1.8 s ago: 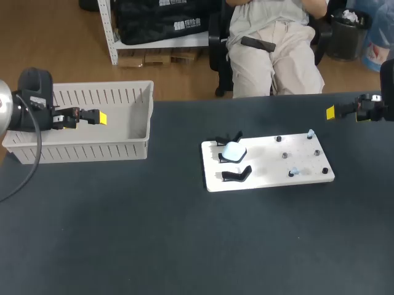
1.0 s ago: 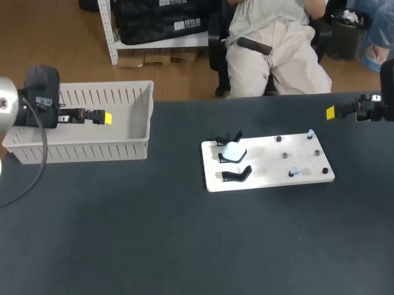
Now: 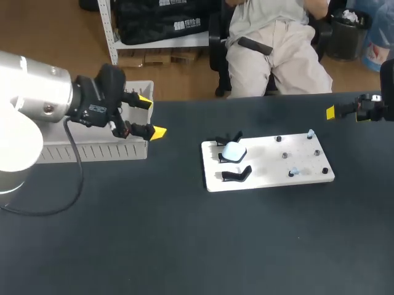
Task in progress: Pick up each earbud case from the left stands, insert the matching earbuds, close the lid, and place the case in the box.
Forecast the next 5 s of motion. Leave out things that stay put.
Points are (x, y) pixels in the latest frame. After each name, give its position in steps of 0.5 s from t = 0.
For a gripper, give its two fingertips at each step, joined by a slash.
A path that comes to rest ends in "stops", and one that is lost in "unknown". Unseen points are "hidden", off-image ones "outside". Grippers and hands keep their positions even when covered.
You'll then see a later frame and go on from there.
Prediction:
light blue earbud case: (233, 151) (233, 151) (233, 151) (233, 151) (233, 151) (233, 151) (233, 151) (234, 151) (233, 146) (221, 127) (210, 113)
robot's left gripper: (150, 105)/(162, 130) (179, 120)/(184, 147) (199, 132)/(203, 158) (215, 139)/(218, 162) (221, 145)/(223, 157) (225, 147)/(227, 158) (229, 148)/(231, 158) (231, 151)/(232, 157) (231, 146)/(232, 152) (227, 113)/(227, 120) (208, 113)/(208, 120)

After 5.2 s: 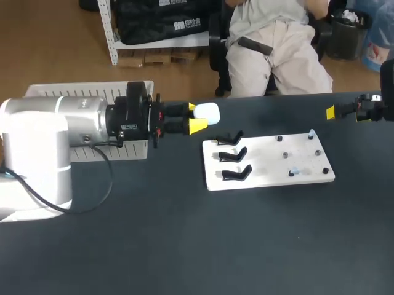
light blue earbud case: (207, 114) (206, 115) (210, 127) (217, 130) stops
robot's left gripper: (206, 113)/(206, 121) (205, 114)/(206, 121) (209, 125)/(209, 133) (216, 129)/(217, 137) (219, 131)/(219, 139) stops
robot's right gripper: (330, 116)/(358, 118) (330, 115)/(357, 117) (307, 127)/(333, 124) (276, 138)/(300, 131) (253, 141)/(276, 134) (232, 142)/(256, 133) (224, 140)/(247, 132) (224, 131)/(249, 124) (253, 121)/(280, 113) (289, 129)/(320, 117) (297, 137)/(328, 122)

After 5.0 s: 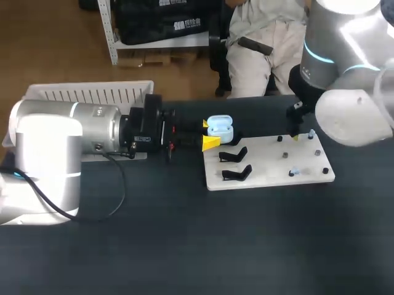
light blue earbud case: (220, 130) (220, 130) (220, 130) (220, 130) (220, 130) (220, 130) (220, 130) (220, 134) (220, 140) (221, 144) (224, 145)
light blue earbud: (311, 133) (311, 133) (311, 133) (312, 133) (312, 132) (311, 131) (309, 129) (297, 125) (284, 125) (274, 126) (265, 127)
robot's left gripper: (219, 131)/(219, 139) (219, 131)/(219, 139) (219, 131)/(219, 139) (219, 131)/(219, 139) (219, 131)/(219, 139) (219, 131)/(219, 139) (219, 131)/(219, 139) (219, 131)/(220, 139) (217, 141)/(217, 149) (221, 146)/(221, 154) (224, 146)/(225, 154)
robot's right gripper: (297, 137)/(328, 122) (305, 138)/(331, 125) (309, 138)/(322, 131) (310, 137)/(320, 133) (311, 137)/(319, 133) (312, 137)/(317, 134) (308, 133)/(314, 130) (294, 131)/(300, 128) (285, 128)/(292, 126) (272, 129)/(279, 127) (263, 133)/(270, 132)

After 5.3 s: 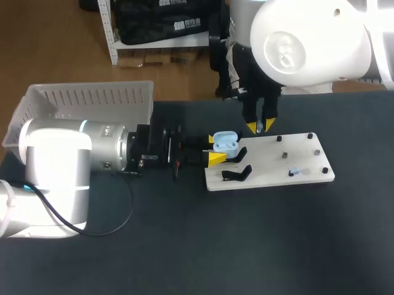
light blue earbud: (260, 127) (246, 132) (237, 135) (236, 135) (233, 135) (225, 138) (223, 137) (226, 139) stops
robot's right gripper: (257, 130)/(265, 128) (254, 132)/(262, 131) (232, 136)/(239, 139) (234, 138)/(242, 140) (232, 135)/(239, 138) (225, 139)/(232, 142) (223, 139)/(230, 142) (226, 140)/(233, 143) stops

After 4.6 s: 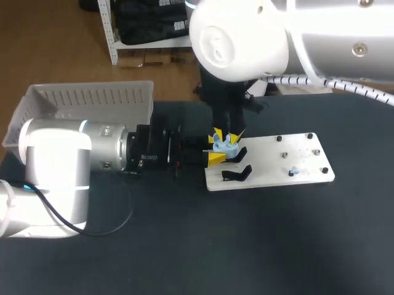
light blue earbud: (228, 140) (226, 141) (224, 143) (225, 143) (225, 144) (224, 144) stops
robot's right gripper: (228, 141)/(235, 144) (227, 143)/(233, 146) (216, 140)/(235, 147) (228, 141)/(245, 147) (222, 152)/(241, 160) (224, 149)/(245, 158) (225, 148)/(254, 161) (220, 131)/(254, 147) (242, 132)/(281, 142) (283, 148)/(307, 153) (300, 164)/(322, 165)

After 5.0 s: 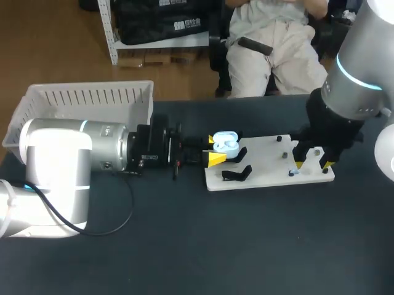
light blue earbud: (294, 171) (294, 171) (294, 171) (294, 171) (294, 171) (294, 171) (295, 171) (292, 168) (284, 155) (268, 148) (252, 140)
robot's right gripper: (300, 164)/(322, 165) (298, 170)/(316, 170) (293, 168)/(310, 169) (291, 170)/(306, 171) (292, 172)/(304, 174) (293, 172)/(303, 173) (293, 173)/(299, 174) (290, 170)/(296, 171) (283, 157)/(290, 158) (254, 143)/(261, 143) (239, 135)/(247, 136)

